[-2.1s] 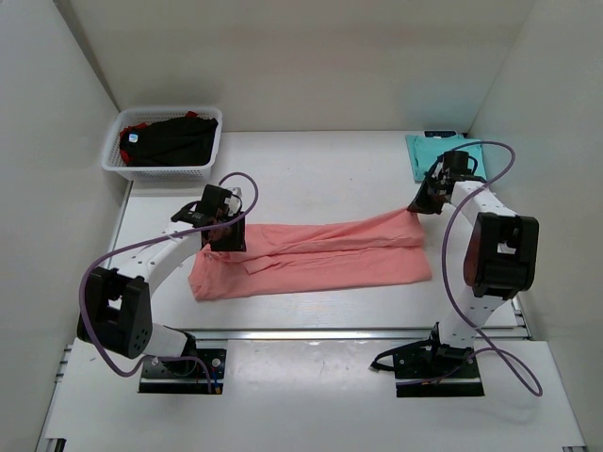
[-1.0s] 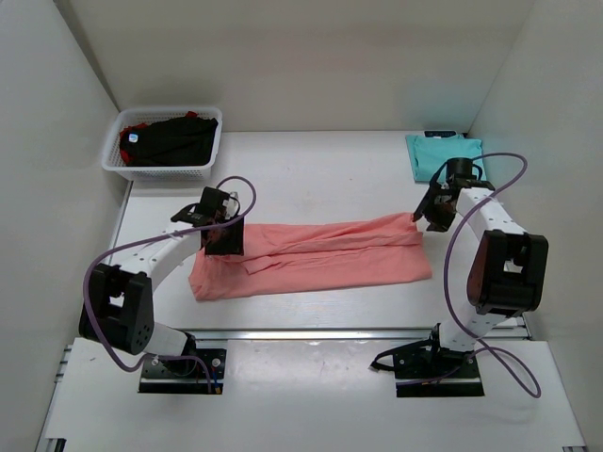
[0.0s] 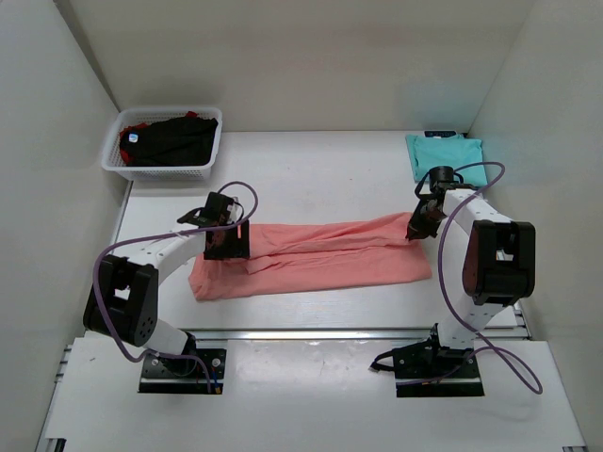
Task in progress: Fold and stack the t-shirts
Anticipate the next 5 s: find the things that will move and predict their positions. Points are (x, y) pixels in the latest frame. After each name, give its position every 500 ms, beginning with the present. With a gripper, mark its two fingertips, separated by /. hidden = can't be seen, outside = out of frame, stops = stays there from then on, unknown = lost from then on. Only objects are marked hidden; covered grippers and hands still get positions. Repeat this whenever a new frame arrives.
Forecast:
pink t-shirt: (311, 258) (311, 258) (308, 249) (311, 240) (312, 239) (312, 246) (312, 252) (312, 253) (312, 253) (310, 253) (317, 250)
robot's left gripper: (222, 257)/(248, 256) (231, 252)/(231, 252) (226, 207)/(226, 207) (222, 195)/(222, 195) (229, 196)/(229, 196) (225, 223)/(225, 223) (223, 228)/(224, 228) (212, 239)/(230, 235) (229, 227)/(246, 224) (236, 239)/(250, 236) (264, 209)/(276, 207)
robot's right gripper: (407, 236)/(407, 236) (406, 236)/(406, 236) (409, 209)/(409, 209) (406, 182)/(406, 182) (411, 171)/(411, 171) (410, 196)/(410, 196) (410, 212)/(410, 212) (408, 231)/(410, 233) (403, 201)/(406, 203) (395, 231)/(398, 232) (390, 262)/(394, 264)

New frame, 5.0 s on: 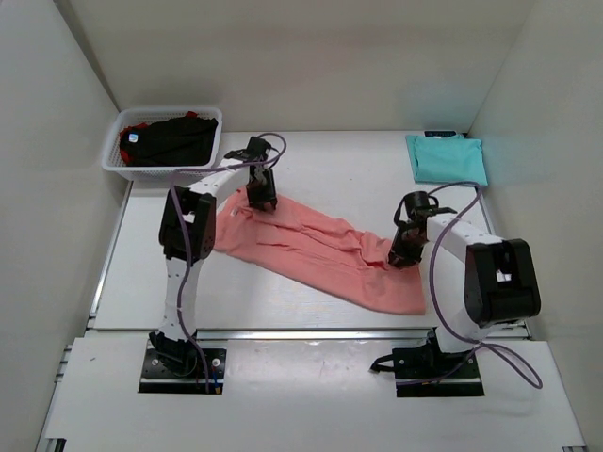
pink t-shirt: (317, 250) (318, 242) (303, 238) (297, 239) (297, 239) (297, 239) (297, 239) (295, 234) (293, 214) (293, 206) (294, 203)
robot's left gripper: (264, 209)/(276, 207) (296, 182)/(304, 179) (300, 167)/(308, 163) (294, 137)/(298, 135) (277, 253)/(295, 251) (266, 313)/(286, 310) (261, 326)/(281, 323) (274, 325)/(274, 325) (270, 262)/(270, 262) (264, 242)/(264, 242) (262, 222)/(262, 222)
robot's right gripper: (390, 262)/(394, 264) (362, 291)/(366, 294) (323, 303)/(329, 305) (312, 301)/(327, 299) (344, 269)/(359, 268) (339, 311)/(354, 310) (337, 322)/(350, 322) (339, 321)/(339, 321) (333, 271)/(333, 271) (333, 228)/(333, 228) (329, 203)/(329, 203)

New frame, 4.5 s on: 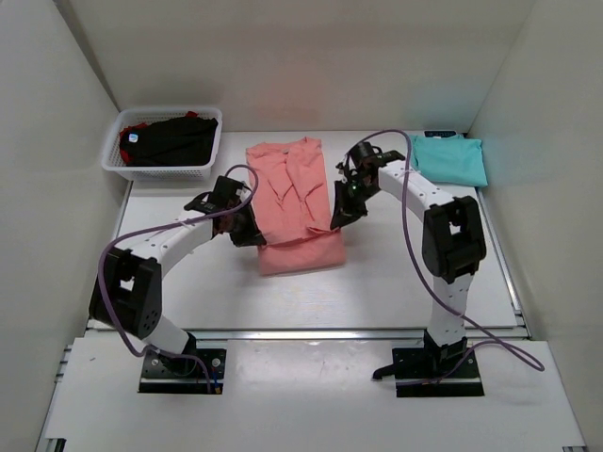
pink t-shirt: (293, 206) (294, 203) (294, 201) (294, 201) (294, 200) (298, 208) (305, 230) (308, 234) (309, 232) (307, 222) (305, 219)
robot's left gripper: (264, 242)/(264, 242) (262, 222)/(262, 222) (249, 197)/(256, 189) (254, 248)/(267, 241) (264, 267)/(276, 259) (270, 262)/(271, 261) (269, 285)/(270, 284) (267, 269)/(268, 268) (269, 231)/(270, 230) (255, 181)/(263, 170) (273, 204)/(280, 197)
robot's right gripper: (333, 228)/(333, 228) (329, 203)/(329, 203) (325, 174)/(336, 176) (350, 226)/(365, 229) (334, 240)/(348, 245) (341, 255)/(341, 255) (355, 290)/(355, 290) (360, 279)/(360, 279) (354, 234)/(355, 234) (348, 163)/(356, 171) (341, 205)/(359, 215)

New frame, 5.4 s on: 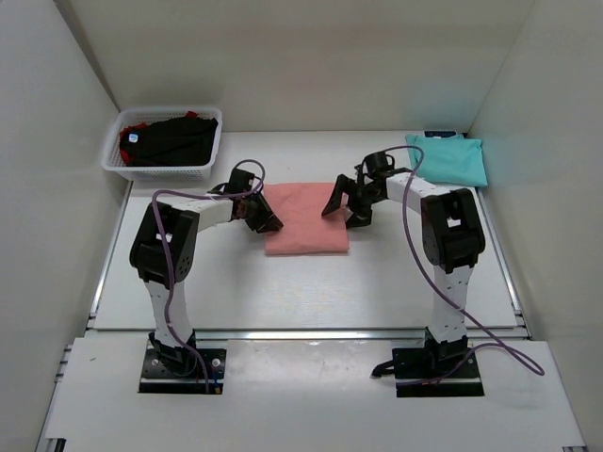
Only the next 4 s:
pink t-shirt: (304, 218) (307, 217) (342, 195) (405, 153) (437, 144) (445, 150) stops
robot's left gripper: (276, 229)/(282, 224) (277, 230)/(285, 223) (274, 214)/(276, 211) (266, 238)/(269, 235) (266, 243)/(269, 240) (270, 253)/(273, 250) (269, 260)/(275, 257) (260, 243)/(280, 233) (256, 245)/(278, 236)
robot's right gripper: (324, 214)/(343, 225) (328, 219)/(329, 220) (364, 192)/(366, 192) (423, 144)/(424, 143) (455, 144)/(456, 144) (467, 144)/(469, 143) (464, 130)/(496, 128) (393, 206)/(427, 204) (393, 219)/(428, 217)

